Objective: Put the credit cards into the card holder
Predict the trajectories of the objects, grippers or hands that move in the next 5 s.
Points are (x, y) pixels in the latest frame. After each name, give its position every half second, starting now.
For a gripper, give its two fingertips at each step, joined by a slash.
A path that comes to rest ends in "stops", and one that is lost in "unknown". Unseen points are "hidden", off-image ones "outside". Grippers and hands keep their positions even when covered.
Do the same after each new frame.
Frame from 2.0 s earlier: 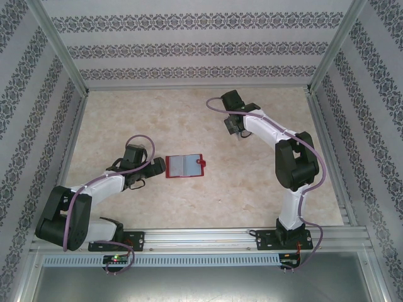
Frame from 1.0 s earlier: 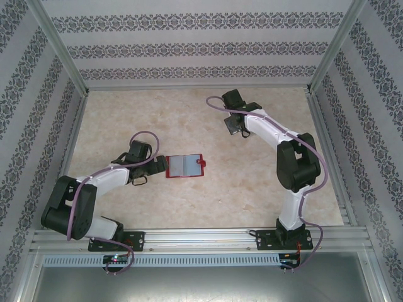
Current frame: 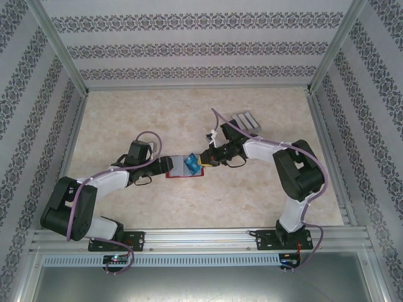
blue credit card: (193, 164) (192, 165) (189, 164) (187, 164) (184, 162) (179, 162) (176, 165) stops
robot's left gripper: (157, 167)/(171, 164) (161, 169)/(171, 167) (162, 168)/(169, 167) (163, 168)/(169, 166) stops
robot's right gripper: (199, 163)/(199, 163) (198, 165)/(199, 165) (196, 162)/(196, 163) (193, 165)/(193, 165) (191, 164)/(191, 164) (185, 164)/(186, 165) (178, 169)/(179, 170) (183, 166)/(187, 168) (184, 166)/(184, 166) (182, 168)/(183, 168) (184, 165)/(188, 166)

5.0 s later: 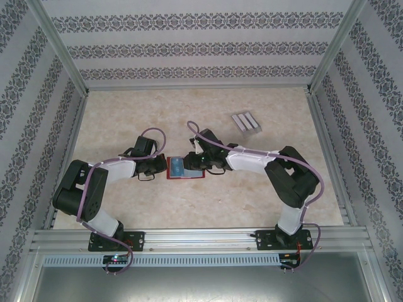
robot's left gripper: (166, 166)/(166, 166) (166, 166)/(166, 166) (166, 166)/(166, 166) (166, 166)/(166, 166) (166, 166)/(166, 166) (166, 166)/(166, 166) (166, 166)/(166, 166) (173, 167)/(173, 167) (163, 165)/(173, 161) (166, 171)/(174, 168) (175, 163)/(179, 161)
robot's right gripper: (185, 165)/(188, 165) (200, 169)/(206, 169) (197, 160)/(209, 158) (201, 163)/(206, 161) (205, 163)/(212, 162) (205, 161)/(212, 159) (208, 160)/(209, 160) (201, 161)/(202, 161) (197, 162)/(198, 162) (197, 162)/(198, 162) (191, 163)/(191, 163)

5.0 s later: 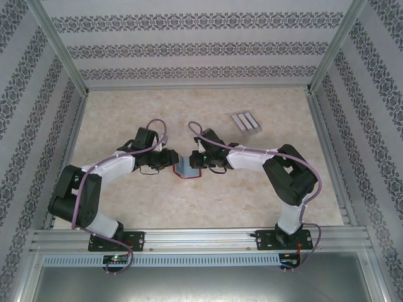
robot's left gripper: (175, 163)/(179, 161) (180, 162)/(184, 161) (182, 167)/(187, 166) (184, 167)/(189, 165) (181, 167)/(187, 165) (182, 167)/(186, 166) (182, 167)/(186, 166) (182, 167)/(185, 166) (181, 167)/(185, 165) (151, 135)/(170, 132) (114, 146)/(140, 144)
robot's right gripper: (191, 163)/(192, 163) (191, 165)/(192, 165) (201, 163)/(201, 163) (199, 160)/(199, 160) (196, 162)/(196, 162) (192, 163)/(193, 163) (192, 163)/(192, 163) (192, 165)/(192, 165) (192, 164)/(194, 164) (201, 141)/(214, 137) (247, 140)/(271, 140)

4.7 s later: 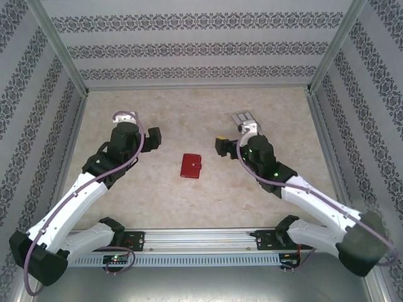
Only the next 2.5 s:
robot's left gripper: (130, 133)/(155, 131) (108, 149)/(133, 147) (108, 150)/(130, 147) (115, 146)/(136, 144) stops
robot's right gripper: (219, 137)/(241, 133) (250, 147)/(273, 144) (261, 143)/(283, 143) (264, 137)/(286, 138) stops

